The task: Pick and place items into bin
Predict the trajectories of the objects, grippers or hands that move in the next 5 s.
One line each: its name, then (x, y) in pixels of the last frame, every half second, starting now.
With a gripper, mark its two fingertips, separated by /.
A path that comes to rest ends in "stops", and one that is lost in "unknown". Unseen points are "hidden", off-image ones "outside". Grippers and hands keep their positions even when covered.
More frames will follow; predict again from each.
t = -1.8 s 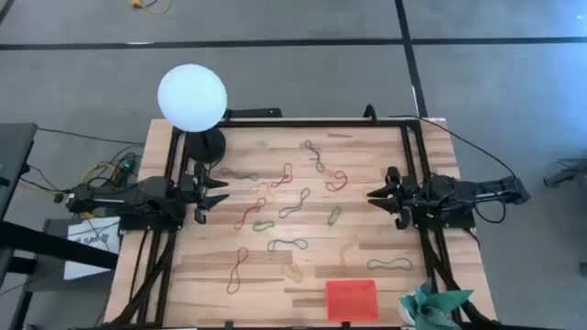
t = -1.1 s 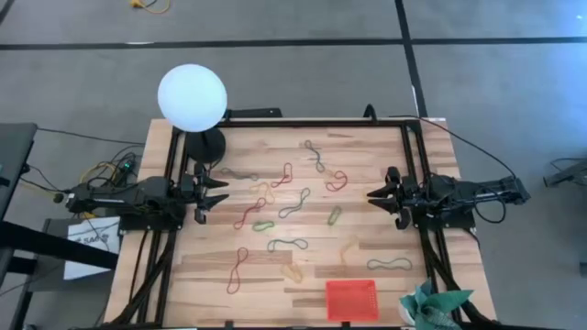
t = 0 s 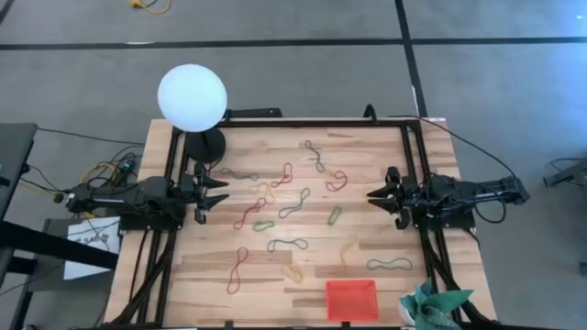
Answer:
robot's left gripper: (229, 185)/(229, 195) (229, 185)/(229, 195) (229, 185)/(229, 195) (229, 185)/(229, 195) (227, 176)/(228, 185) (227, 177)/(228, 185) (223, 176)/(225, 184) (238, 180)/(243, 188) (250, 174)/(256, 179) (250, 174)/(255, 179) (266, 185)/(266, 185)

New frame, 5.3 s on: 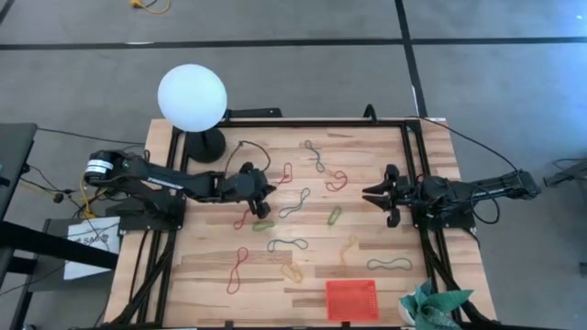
dark blue rubber band: hidden hidden hidden hidden hidden hidden hidden hidden (309, 244) (326, 271) (340, 292)
robot's left gripper: (275, 187)/(275, 187) (260, 180)/(262, 185) (260, 180)/(263, 187) (259, 175)/(262, 182) (260, 179)/(261, 181) (265, 179)/(265, 179) (265, 179)/(265, 179) (300, 194)/(300, 194) (302, 251)/(302, 251) (319, 282)/(319, 282) (342, 291)/(342, 291)

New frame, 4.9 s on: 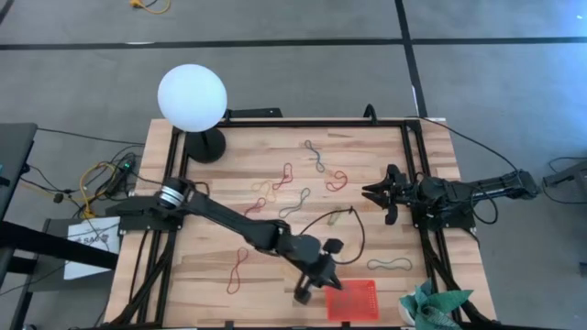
robot's left gripper: (341, 290)/(341, 290) (344, 285)/(343, 289) (330, 258)/(328, 263) (300, 211)/(299, 216) (273, 204)/(273, 208) (253, 187)/(254, 191) (252, 176)/(253, 179) (252, 177)/(254, 180) stops
robot's right gripper: (362, 193)/(362, 188) (362, 193)/(362, 188) (362, 191)/(363, 187) (363, 190)/(363, 186) (363, 191)/(363, 186) (355, 176)/(357, 172) (328, 163)/(333, 155) (311, 164)/(318, 155) (314, 164)/(322, 158) (315, 163)/(320, 160) (312, 170)/(312, 170)

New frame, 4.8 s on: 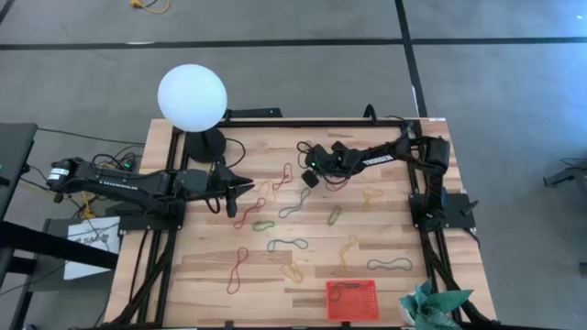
dark blue rubber band: (315, 157) hidden hidden hidden hidden hidden (344, 296) (343, 294) stops
robot's right gripper: (316, 164)/(317, 163) (325, 200)/(325, 200) (360, 272)/(360, 272) (357, 295)/(357, 295) (347, 286)/(347, 285) (344, 292)/(344, 284) (346, 307)/(345, 296) (346, 310)/(345, 300) (345, 314)/(343, 305) (349, 307)/(344, 297) (325, 234)/(327, 223)

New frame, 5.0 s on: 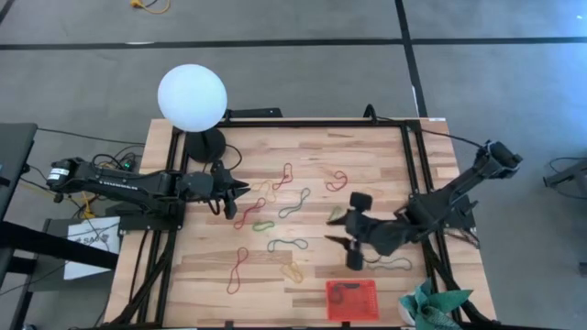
robot's right gripper: (325, 234)/(327, 223) (308, 228)/(312, 219) (301, 222)/(306, 214) (295, 225)/(299, 218) (293, 219)/(295, 212) (290, 211)/(292, 201) (292, 210)/(295, 200) (294, 211)/(294, 210) (295, 214)/(295, 214) (333, 249)/(333, 249) (348, 289)/(348, 289)

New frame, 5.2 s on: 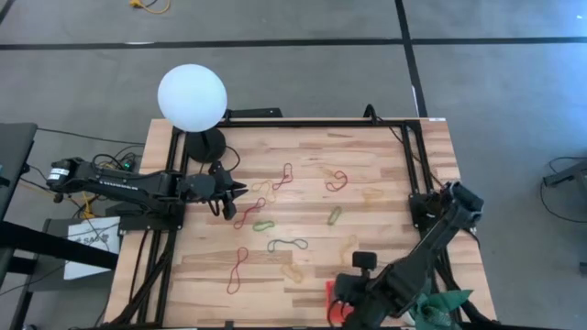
robot's right gripper: (346, 291)/(346, 291) (350, 294)/(350, 294) (345, 294)/(346, 289) (316, 256)/(316, 251) (290, 240)/(291, 234) (288, 248)/(288, 238) (291, 244)/(291, 233) (291, 241)/(291, 241) (326, 270)/(327, 270) (361, 305)/(361, 305) (355, 293)/(355, 291)

